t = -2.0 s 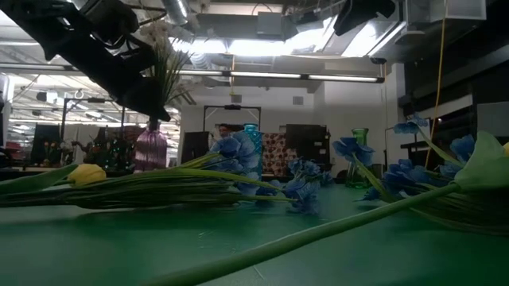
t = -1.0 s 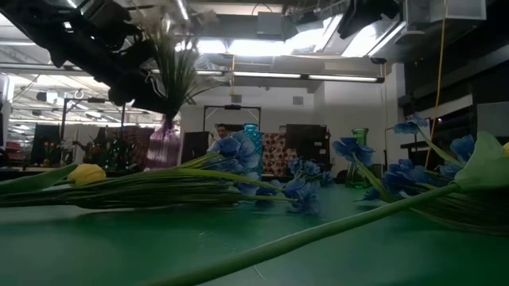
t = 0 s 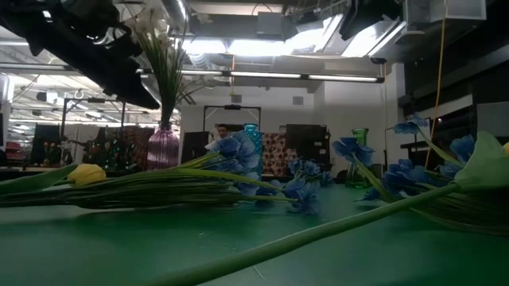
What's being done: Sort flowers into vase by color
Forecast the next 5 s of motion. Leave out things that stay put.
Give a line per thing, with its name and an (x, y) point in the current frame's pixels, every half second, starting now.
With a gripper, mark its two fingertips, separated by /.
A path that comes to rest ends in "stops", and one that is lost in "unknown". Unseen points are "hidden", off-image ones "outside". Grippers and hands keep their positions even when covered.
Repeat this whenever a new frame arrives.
robot's left gripper: (156, 108)/(159, 108) (168, 89)/(170, 87) (166, 89)/(168, 88) (161, 107)/(161, 107) (161, 101)/(163, 101) (147, 113)/(154, 115) (134, 134)/(142, 131) (143, 122)/(144, 119) (149, 114)/(149, 114) (153, 119)/(153, 119) (161, 135)/(161, 135)
robot's right gripper: (345, 35)/(343, 29) (345, 35)/(343, 30) (342, 45)/(341, 39) (337, 41)/(336, 35) stops

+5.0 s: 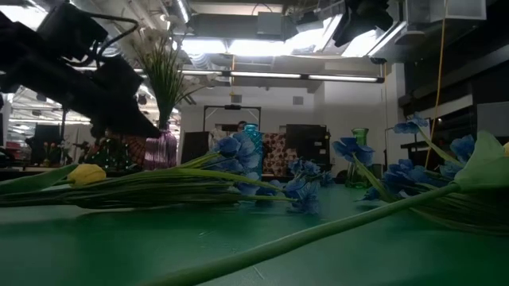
robot's left gripper: (161, 135)/(161, 135) (165, 139)/(165, 139) (161, 145)/(161, 145) (153, 152)/(153, 152) (145, 157)/(145, 157) (163, 123)/(163, 123) (163, 82)/(163, 82) (141, 43)/(141, 43) (155, 32)/(155, 32) (195, 19)/(195, 19) (197, 23)/(197, 19)
robot's right gripper: (338, 41)/(336, 35) (338, 41)/(336, 35) (338, 41)/(336, 35) (339, 42)/(337, 36) (340, 43)/(337, 37) (340, 43)/(338, 38) (342, 45)/(340, 39) (342, 45)/(340, 39) (342, 46)/(339, 40) (432, 55)/(427, 60) outside

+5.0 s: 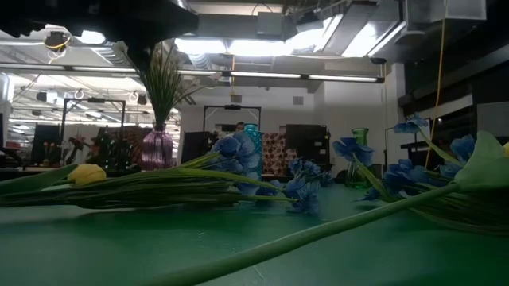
white flower bunch with grassy leaves: hidden hidden hidden hidden hidden hidden (350, 8) (284, 3) (243, 4) stops
robot's left gripper: (197, 22)/(197, 20) (198, 32)/(195, 12) (199, 44)/(196, 24) (201, 48)/(200, 30) (201, 47)/(200, 29) (201, 47)/(200, 27) (209, 24)/(207, 2) outside outside outside outside
robot's right gripper: outside outside outside outside outside outside (351, 6)/(351, 6) outside outside stops

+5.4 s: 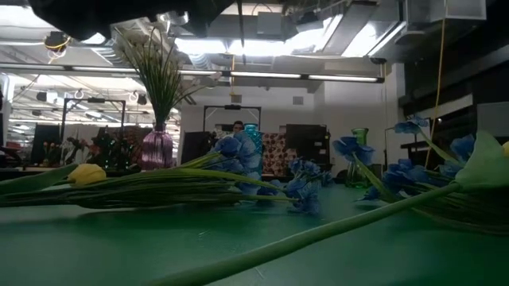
purple ribbed glass vase: (157, 153) (157, 153) (157, 153) (157, 153) (157, 153) (157, 153) (157, 153) (156, 153) (150, 153) (143, 153) (134, 153)
white flower bunch with grassy leaves: (160, 79) (160, 79) (160, 79) (160, 79) (160, 79) (160, 79) (160, 80) (159, 81) (154, 82) (147, 81) (138, 80)
white flower bunch with grassy leaves: (240, 4) (237, 4) (231, 3) (225, 2) (208, 10) (191, 18) (189, 29) (190, 43) (185, 53) (180, 54) (173, 53)
robot's left gripper: outside outside outside (248, 4)/(248, 3) (204, 32)/(204, 32) (192, 48)/(192, 48) (194, 61)/(194, 62) (194, 70)/(195, 70) (187, 79)/(188, 79) (179, 80)/(179, 80) (171, 80)/(171, 80)

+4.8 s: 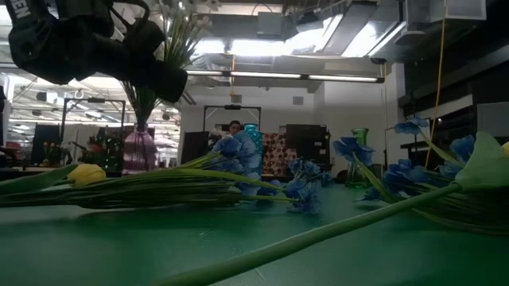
purple ribbed glass vase: (139, 153) (125, 153) (116, 153) (122, 153) (130, 153) (139, 153) (149, 153) stops
white flower bunch with grassy leaves: (143, 81) (129, 79) (122, 79) (129, 79) (136, 80) (145, 80) (153, 80) (152, 80) (150, 80) (158, 81) (160, 81)
white flower bunch with grassy leaves: (177, 54) (165, 52) (156, 52) (151, 45) (150, 41) (154, 40) (159, 39) (161, 52) (164, 65) (169, 70) (171, 71)
robot's left gripper: (173, 81)/(174, 81) (162, 83)/(162, 83) (156, 87)/(156, 87) (152, 82)/(152, 82) (159, 78)/(159, 78) (162, 71)/(162, 71) (169, 84)/(169, 84) (165, 99)/(165, 99) (162, 112)/(162, 112) (182, 110)/(183, 110) (169, 114)/(169, 114)

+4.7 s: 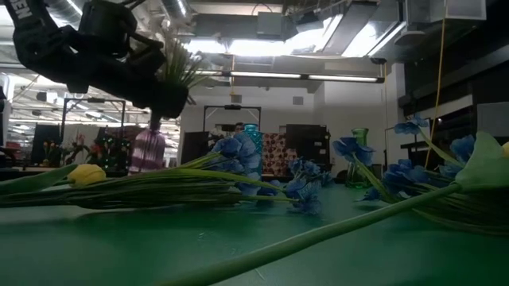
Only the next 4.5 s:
white flower bunch with grassy leaves: (162, 81) (159, 81) (156, 81) (158, 81) (159, 81) (157, 81) (150, 82) (153, 82) (157, 83) (160, 83)
robot's left gripper: (175, 110)/(175, 110) (167, 117)/(169, 117) (169, 117)/(170, 117) (168, 119)/(168, 120) (173, 117)/(173, 117) (171, 112)/(179, 114) (166, 105)/(180, 112) (169, 103)/(183, 108) (172, 108)/(185, 110) (176, 107)/(189, 108)
robot's right gripper: outside outside outside outside outside outside outside outside outside (323, 3)/(324, 3)

